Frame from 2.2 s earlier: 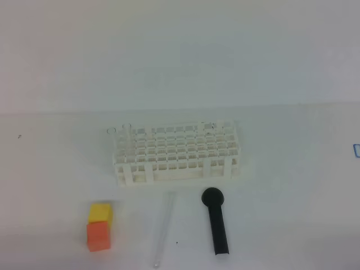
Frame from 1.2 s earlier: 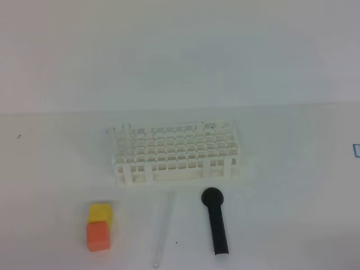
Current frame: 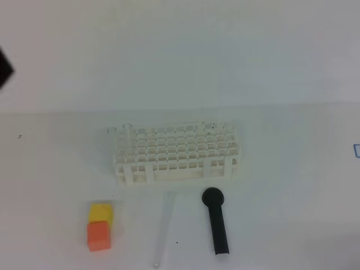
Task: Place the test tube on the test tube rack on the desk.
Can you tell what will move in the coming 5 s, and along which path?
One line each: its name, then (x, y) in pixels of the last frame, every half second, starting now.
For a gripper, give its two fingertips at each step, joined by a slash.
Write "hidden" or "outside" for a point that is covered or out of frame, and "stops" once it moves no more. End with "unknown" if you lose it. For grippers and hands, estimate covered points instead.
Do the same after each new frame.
clear glass test tube: (164, 229) (164, 229) (164, 229) (164, 229) (164, 229) (164, 229) (166, 201) (168, 132) (176, 107) (190, 104) (207, 123)
left gripper: outside outside outside (134, 236)/(158, 239) (138, 248)/(166, 253) (145, 254)/(164, 258) (153, 231)/(163, 231) (152, 165)/(161, 156) (160, 137)/(169, 125) (177, 136)/(181, 124) (201, 158)/(196, 147)

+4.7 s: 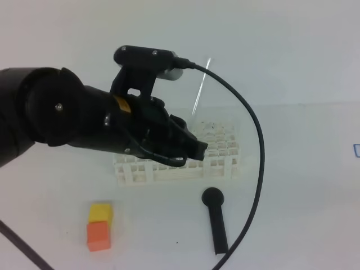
clear glass test tube: (196, 103) (215, 136) (258, 199) (271, 213) (269, 209) (269, 208) (268, 207) (269, 208) (269, 210) (269, 211) (300, 221)
left gripper: (183, 135)/(186, 124) (213, 173)/(202, 162) (254, 242)/(246, 223) (273, 268)/(266, 249) (272, 264)/(265, 247) (271, 263)/(264, 245) (271, 261)/(264, 245) (273, 264)/(265, 247) (273, 264)/(263, 246) (273, 263)/(262, 244) outside
right gripper: outside outside outside (310, 230)/(312, 206) (315, 205)/(318, 140) (287, 178)/(285, 133) (270, 175)/(266, 134) (262, 192)/(255, 144) (259, 183)/(255, 152) (256, 175)/(255, 159) outside

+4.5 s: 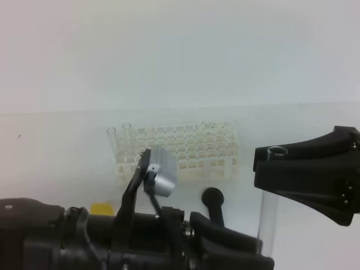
clear glass test tube: (269, 211) (300, 221) (330, 230) (351, 232) (338, 212) (337, 216) (337, 216) (337, 217) (336, 219) (335, 221) (334, 225)
left gripper: (273, 263)/(262, 244) outside outside outside (55, 198)/(49, 191) (64, 201)/(57, 195) (67, 204)/(60, 197) (68, 205)/(61, 199) outside outside outside
right gripper: (256, 175)/(255, 159) outside outside outside (320, 184)/(327, 165) (318, 188)/(326, 169) (318, 189)/(326, 169) (318, 189)/(326, 170) (318, 189)/(325, 170) (318, 190)/(325, 171) (316, 195)/(323, 177)

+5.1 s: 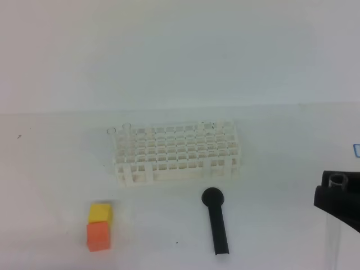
clear glass test tube: (334, 226) (335, 226) (335, 222) (335, 223) (299, 220) (257, 209) (192, 171) (127, 133) (131, 135) (136, 143) (140, 149)
right gripper: (316, 196)/(323, 179) (316, 197)/(323, 179) (317, 193)/(325, 175) (317, 194)/(324, 177) (284, 193)/(293, 179) (244, 185)/(255, 173) (177, 147)/(188, 137) (110, 109)/(122, 101) (114, 111)/(125, 103) (110, 111)/(130, 98) (126, 93)/(146, 78)

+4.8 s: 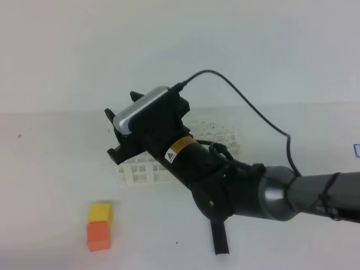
right gripper: (107, 111)/(132, 94) (154, 67)/(167, 54) (191, 32)/(195, 22) outside outside outside outside outside outside outside outside

